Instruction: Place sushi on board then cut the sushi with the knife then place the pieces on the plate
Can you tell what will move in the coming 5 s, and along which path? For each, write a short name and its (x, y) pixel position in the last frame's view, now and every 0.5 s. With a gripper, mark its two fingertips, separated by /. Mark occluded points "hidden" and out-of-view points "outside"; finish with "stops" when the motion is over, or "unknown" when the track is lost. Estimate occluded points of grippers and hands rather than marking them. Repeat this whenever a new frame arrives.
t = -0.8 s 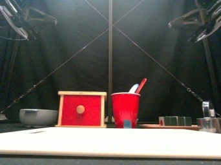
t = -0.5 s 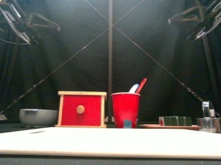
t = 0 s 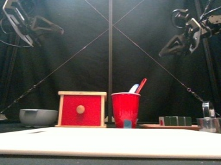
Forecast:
green toy sushi roll: (175, 121) (175, 121) (175, 121) (175, 121) (175, 121) (174, 116) (174, 108) (170, 100) (162, 92) (154, 85) (147, 92)
robot's left gripper: (62, 32)/(62, 31) (62, 36)/(61, 36) (61, 39)/(61, 39) (61, 40)/(61, 40) (60, 43)/(60, 42) (60, 43)/(60, 43) (60, 43)/(60, 43) (60, 43)/(60, 43) (60, 44)/(60, 43) (59, 46)/(59, 45) (59, 46)/(58, 46)
robot's right gripper: (162, 50)/(162, 51) (166, 86)/(166, 86) (167, 94)/(167, 95) (171, 110)/(169, 108) (172, 117)/(170, 115) (172, 123)/(170, 120) (173, 118)/(172, 117) (168, 92)/(168, 94) (157, 73)/(158, 82) (150, 76)/(153, 88) (144, 84)/(150, 98)

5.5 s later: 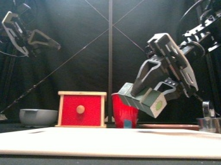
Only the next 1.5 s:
green toy sushi roll: (141, 99) (141, 103) (140, 107) (140, 111)
robot's left gripper: (58, 47)/(58, 46) (58, 48)/(58, 48) (56, 51)/(56, 51) (56, 52)/(56, 52)
robot's right gripper: (134, 87)/(146, 103) (126, 91)/(143, 109) (126, 98)/(147, 116) (126, 100)/(148, 115)

